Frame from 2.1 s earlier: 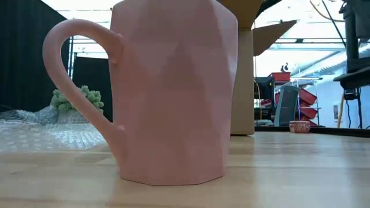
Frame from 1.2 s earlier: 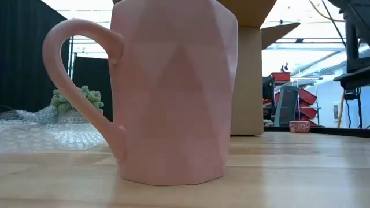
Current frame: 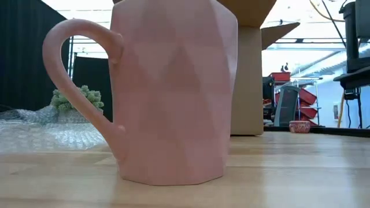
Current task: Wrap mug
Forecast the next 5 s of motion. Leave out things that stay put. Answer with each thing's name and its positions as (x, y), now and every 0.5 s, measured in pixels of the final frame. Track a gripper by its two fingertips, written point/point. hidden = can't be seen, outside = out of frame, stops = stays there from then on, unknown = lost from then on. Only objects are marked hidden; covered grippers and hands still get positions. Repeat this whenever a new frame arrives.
pink mug: (162, 90) (162, 90) (162, 90) (178, 90) (248, 90) (204, 50) (123, 23) (87, 44) (77, 80) (67, 97) (57, 102)
bubble wrap sheet: (40, 132) (40, 132) (40, 132) (45, 134) (70, 149) (87, 155) (90, 153) stops
left gripper: outside outside outside (16, 117)/(5, 121) (71, 141)/(57, 141) outside outside outside (71, 9)/(65, 8) (76, 11)/(71, 10) (86, 13)/(80, 13)
right gripper: outside outside outside (197, 47)/(228, 52) (236, 63)/(251, 65) (212, 28)/(225, 37) (152, 10)/(165, 26) (116, 34)/(129, 51) (101, 67)/(115, 82) (116, 62)/(129, 72) (149, 34)/(160, 35)

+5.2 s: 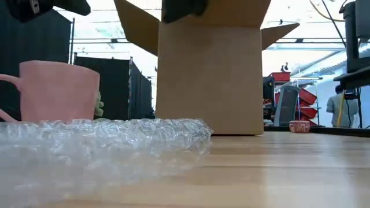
pink mug: (53, 104) (53, 104) (53, 104) (53, 104) (51, 103) (50, 103) (50, 103) (49, 104) (53, 102) (58, 102) (61, 103)
bubble wrap sheet: (90, 153) (90, 153) (90, 153) (61, 95) (64, 94) (68, 93) (72, 94) (82, 96) (78, 98) stops
left gripper: (90, 14)/(84, 14) (82, 24)/(76, 27) (51, 7)/(45, 8) outside outside outside outside (81, 47)/(76, 48) (79, 72)/(72, 72) (74, 87)/(66, 87) (74, 91)/(67, 91)
right gripper: (163, 22)/(172, 20) outside (213, 142)/(243, 151) (40, 68)/(51, 86) (72, 65)/(81, 78) (104, 62)/(111, 70) (132, 61)/(137, 66) (135, 38)/(143, 50) (158, 29)/(164, 41) (157, 42)/(163, 57) (153, 56)/(159, 70)

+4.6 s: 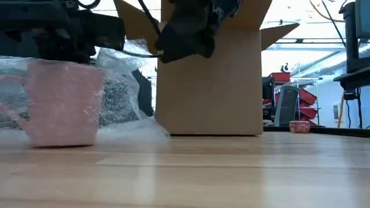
pink mug: (59, 102) (62, 103) (66, 104) (66, 105) (66, 104) (69, 104) (47, 103) (20, 102) (0, 101) stops
bubble wrap sheet: (77, 99) (78, 99) (86, 96) (89, 96) (85, 99) (82, 100) (77, 106) (71, 113) (66, 118) (65, 112) (67, 116)
left gripper: (72, 90)/(65, 90) (75, 92)/(67, 92) (80, 77)/(73, 77) (85, 71)/(78, 71) (77, 88)/(70, 88) (78, 100)/(70, 100) (65, 100)/(57, 100) (49, 99)/(41, 99) (38, 98)/(29, 98) stops
right gripper: (155, 47)/(161, 62) (152, 59)/(159, 72) (153, 62)/(159, 75) (153, 62)/(160, 75) (155, 64)/(161, 77) (155, 65)/(161, 77) (159, 70)/(168, 82) (164, 76)/(175, 88) (168, 106)/(181, 115) (168, 134)/(177, 137) (165, 136)/(170, 138)

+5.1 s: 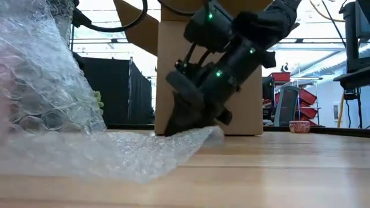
pink mug: (0, 101) (2, 91) (4, 87) (6, 89) (9, 92) stops
bubble wrap sheet: (67, 117) (75, 115) (80, 114) (83, 115) (86, 114) (89, 114) (90, 115) (93, 114) (95, 109) (97, 103) (97, 101)
left gripper: (39, 99)/(31, 99) (43, 105)/(34, 105) (49, 100)/(40, 100) (55, 86)/(47, 85) (67, 74)/(60, 73) (89, 59)/(73, 52) (99, 37)/(66, 25) (98, 20)/(65, 8) (104, 17)/(75, 3) outside (92, 36)/(72, 35)
right gripper: (164, 136)/(169, 138) (154, 131)/(158, 133) (150, 108)/(154, 112) (148, 81)/(151, 85) (147, 71)/(151, 76) (148, 72)/(151, 76) (149, 73)/(152, 79) (151, 76)/(154, 82) (153, 80)/(157, 86) stops

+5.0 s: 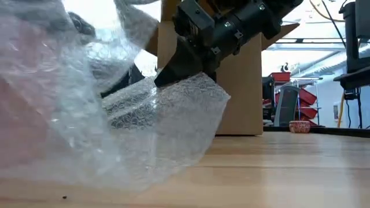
pink mug: (12, 92) (12, 92) (12, 92) (12, 92) (12, 92) (14, 91) (20, 89) (19, 89) (18, 89) (22, 86) (25, 87)
bubble wrap sheet: (97, 101) (97, 99) (97, 97) (97, 96) (94, 98) (92, 104) (97, 102) (96, 94) (94, 85) (87, 74) (94, 73)
left gripper: (92, 36)/(72, 35) outside outside (80, 3)/(73, 2) (72, 59)/(62, 58) (87, 87)/(75, 87) (87, 107)/(76, 107) outside outside outside outside
right gripper: (154, 81)/(158, 87) (154, 81)/(158, 87) (154, 81)/(158, 87) (154, 81)/(158, 87) (154, 81)/(158, 87) (154, 81)/(158, 87) (148, 66)/(153, 72) (135, 29)/(141, 35) (131, 8)/(137, 13) outside outside

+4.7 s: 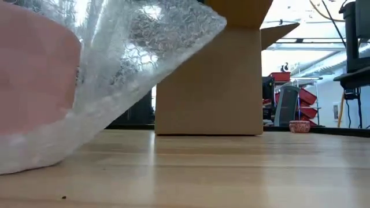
pink mug: (25, 84) (24, 88) (32, 88) (84, 92) (98, 93) (104, 93) stops
bubble wrap sheet: (84, 69) (101, 75) (106, 79) (93, 78) (95, 80) (102, 85) (119, 88) (118, 87) (120, 85) (123, 83) (132, 86)
left gripper: outside outside outside outside (33, 46)/(19, 44) (43, 46)/(27, 47) (47, 38)/(30, 39) (50, 31)/(33, 31) (54, 29)/(38, 29) (58, 27)/(42, 27) (61, 26)/(46, 24)

